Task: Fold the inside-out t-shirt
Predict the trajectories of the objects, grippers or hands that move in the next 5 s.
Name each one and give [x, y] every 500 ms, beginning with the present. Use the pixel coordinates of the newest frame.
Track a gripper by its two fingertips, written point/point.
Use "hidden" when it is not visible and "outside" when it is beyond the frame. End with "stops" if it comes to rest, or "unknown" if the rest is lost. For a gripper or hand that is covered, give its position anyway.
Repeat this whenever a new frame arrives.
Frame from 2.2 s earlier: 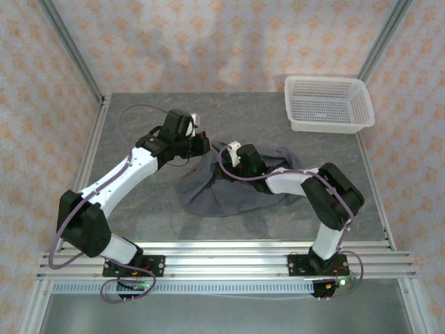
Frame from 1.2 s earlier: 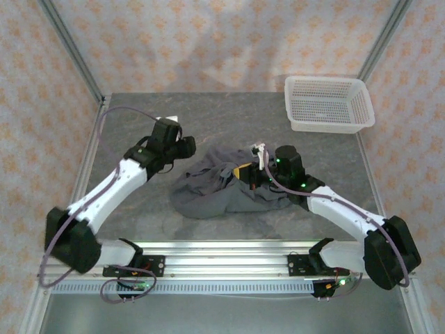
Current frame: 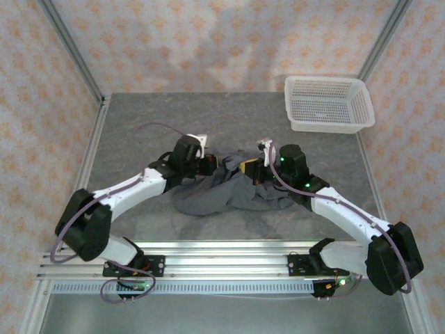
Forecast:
robot's left gripper: [216, 161]/[216, 161] [214, 154]/[214, 154] [211, 153]/[211, 153] [188, 160]/[199, 158] [195, 162]/[209, 164] [200, 162]/[211, 162] [211, 153]/[211, 153] [216, 154]/[216, 154] [216, 153]/[216, 153] [197, 152]/[197, 152] [180, 151]/[190, 149]
robot's right gripper: [242, 165]/[242, 165] [241, 179]/[250, 174] [227, 166]/[228, 166] [224, 169]/[224, 169] [223, 165]/[223, 165] [221, 168]/[221, 168] [242, 166]/[243, 166] [228, 178]/[238, 168] [227, 166]/[233, 161] [234, 159]/[234, 159] [227, 162]/[227, 162]

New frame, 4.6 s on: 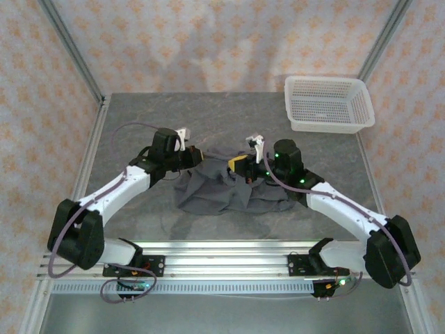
robot's left gripper: [200, 155]/[200, 155] [187, 154]/[196, 153] [211, 168]/[221, 168] [220, 163]/[220, 163] [219, 162]/[219, 162] [213, 146]/[213, 146] [207, 143]/[207, 143] [207, 148]/[207, 148] [206, 152]/[206, 152] [185, 166]/[193, 164] [193, 170]/[203, 172]
robot's right gripper: [231, 162]/[231, 162] [225, 161]/[225, 161] [223, 160]/[223, 160] [232, 155]/[232, 155] [233, 175]/[240, 172] [231, 177]/[235, 176] [230, 174]/[242, 166] [222, 159]/[229, 153] [215, 165]/[216, 164] [224, 161]/[224, 161] [226, 156]/[226, 156]

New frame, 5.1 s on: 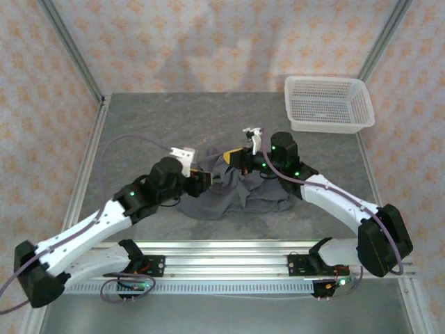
robot's left gripper: [201, 172]/[210, 174] [219, 166]/[231, 169] [225, 165]/[225, 165] [219, 156]/[219, 156] [219, 152]/[219, 152] [215, 146]/[215, 146] [190, 149]/[200, 148] [196, 170]/[212, 176] [186, 160]/[204, 160] [216, 173]/[223, 165] [212, 168]/[212, 168]
robot's right gripper: [225, 155]/[225, 155] [225, 157]/[225, 157] [225, 156]/[225, 156] [230, 156]/[234, 154] [228, 175]/[237, 164] [220, 169]/[220, 169] [227, 165]/[227, 165] [227, 159]/[227, 159] [227, 163]/[227, 163] [230, 173]/[230, 173] [234, 214]/[242, 207]

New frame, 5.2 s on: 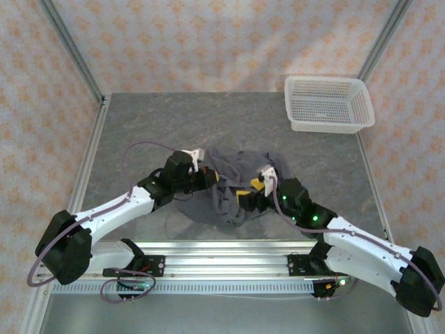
robot's left gripper: [217, 176]/[217, 176] [216, 170]/[216, 170] [213, 172]/[213, 172] [195, 178]/[205, 177] [215, 176]/[223, 180] [216, 167]/[223, 170] [219, 170]/[219, 170] [213, 159]/[213, 159] [195, 167]/[199, 167] [185, 173]/[202, 179] [196, 176]/[215, 187]
robot's right gripper: [238, 192]/[251, 183] [225, 187]/[237, 178] [230, 189]/[235, 184] [230, 177]/[230, 177] [225, 173]/[225, 173] [225, 174]/[225, 174] [227, 174]/[231, 173] [232, 179]/[237, 177] [225, 177]/[225, 177] stops

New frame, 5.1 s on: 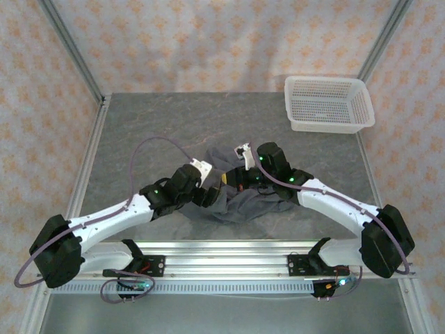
dark grey t-shirt: [235, 186] [235, 186] [235, 186] [234, 186] [232, 186] [232, 186] [231, 186] [225, 185] [225, 190] [224, 184] [222, 177]
robot's left gripper: [196, 177]/[216, 189] [196, 178]/[215, 191] [190, 163]/[198, 166] [209, 161]/[209, 161] [189, 155]/[189, 155] [188, 156]/[188, 156] [176, 160]/[176, 160] [118, 176]/[133, 168] [203, 161]/[215, 166] [161, 151]/[176, 147] [178, 164]/[192, 159]
robot's right gripper: [223, 177]/[223, 177] [222, 175]/[222, 175] [223, 176]/[223, 176] [217, 180]/[226, 176] [230, 188]/[236, 187] [231, 189]/[232, 189] [234, 181]/[245, 176] [245, 159]/[263, 159] [228, 157]/[245, 156] [215, 150]/[226, 149] [215, 127]/[215, 127]

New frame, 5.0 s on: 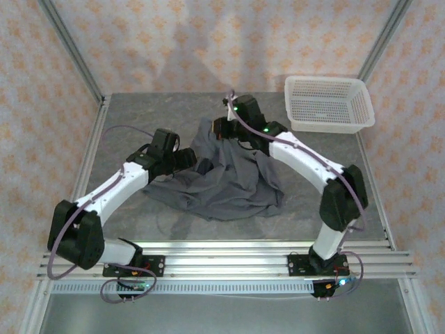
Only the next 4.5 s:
dark grey t-shirt: [222, 177] [222, 167] [222, 170] [211, 177] [214, 182] [218, 185] [221, 189] [224, 193] [226, 192] [229, 186]
robot's left gripper: [178, 164]/[192, 158] [188, 153]/[198, 147] [199, 142]/[199, 142] [172, 154]/[172, 154] [190, 202]/[190, 202] [154, 175]/[167, 171] [171, 168]/[186, 164] [189, 177]/[189, 177] [190, 171]/[190, 171] [180, 167]/[186, 166]
robot's right gripper: [215, 126]/[215, 126] [209, 124]/[209, 124] [217, 131]/[217, 131] [226, 196]/[229, 195] [225, 151]/[235, 149] [211, 165]/[226, 161] [236, 192]/[236, 192] [231, 185]/[241, 182] [212, 169]/[222, 164] [221, 143]/[221, 143]

